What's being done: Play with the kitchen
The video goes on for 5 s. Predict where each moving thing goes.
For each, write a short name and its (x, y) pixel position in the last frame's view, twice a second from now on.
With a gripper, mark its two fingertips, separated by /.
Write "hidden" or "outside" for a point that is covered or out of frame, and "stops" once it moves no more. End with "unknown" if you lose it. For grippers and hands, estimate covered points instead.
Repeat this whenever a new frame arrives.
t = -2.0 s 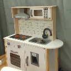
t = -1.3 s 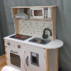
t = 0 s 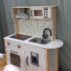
white robot gripper: (5, 54)/(0, 51) (5, 52)/(1, 49) (5, 51)/(1, 48) (5, 50)/(0, 47) (5, 50)/(0, 45) (6, 50)/(1, 44) (7, 49)/(2, 44) (8, 49)/(4, 43) (9, 49)/(6, 43) (10, 48)/(7, 42) (10, 48)/(8, 41)

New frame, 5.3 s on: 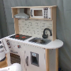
white robot gripper: (10, 47)/(8, 41) (10, 47)/(8, 41) (9, 46)/(8, 41) (9, 45)/(8, 43) (9, 45)/(7, 43) (9, 44)/(7, 43) (10, 44)/(7, 43) (10, 44)/(7, 43) (10, 44)/(7, 43) (10, 45)/(4, 44) (8, 46)/(2, 44)

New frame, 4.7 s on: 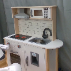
white robot gripper: (9, 45)/(3, 44) (7, 46)/(2, 45) (6, 47)/(1, 45) (6, 49)/(1, 46) (6, 50)/(0, 47) (6, 50)/(1, 47) (7, 52)/(2, 48) (9, 53)/(4, 48) (10, 55)/(5, 49) (11, 56)/(6, 49) (11, 57)/(7, 50)

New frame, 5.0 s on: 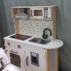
white robot gripper: (11, 57)/(7, 50) (12, 57)/(8, 50) (12, 57)/(9, 50) (13, 58)/(10, 50) (13, 58)/(12, 50) (14, 58)/(13, 51) (14, 58)/(14, 51) (15, 58)/(15, 51) (16, 58)/(16, 50) (17, 57)/(17, 50) (17, 56)/(17, 50)

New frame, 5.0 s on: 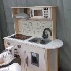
white oven door with window: (15, 60) (14, 61) (13, 61) (11, 62) (10, 62) (8, 62) stops
white robot gripper: (17, 56)/(17, 50) (15, 54)/(15, 52) (13, 55)/(13, 53) (11, 55)/(11, 53) (9, 55)/(8, 53) (7, 56)/(7, 53) (7, 56)/(6, 53) (6, 56)/(5, 51) (4, 57)/(2, 49) (1, 57)/(0, 50) outside

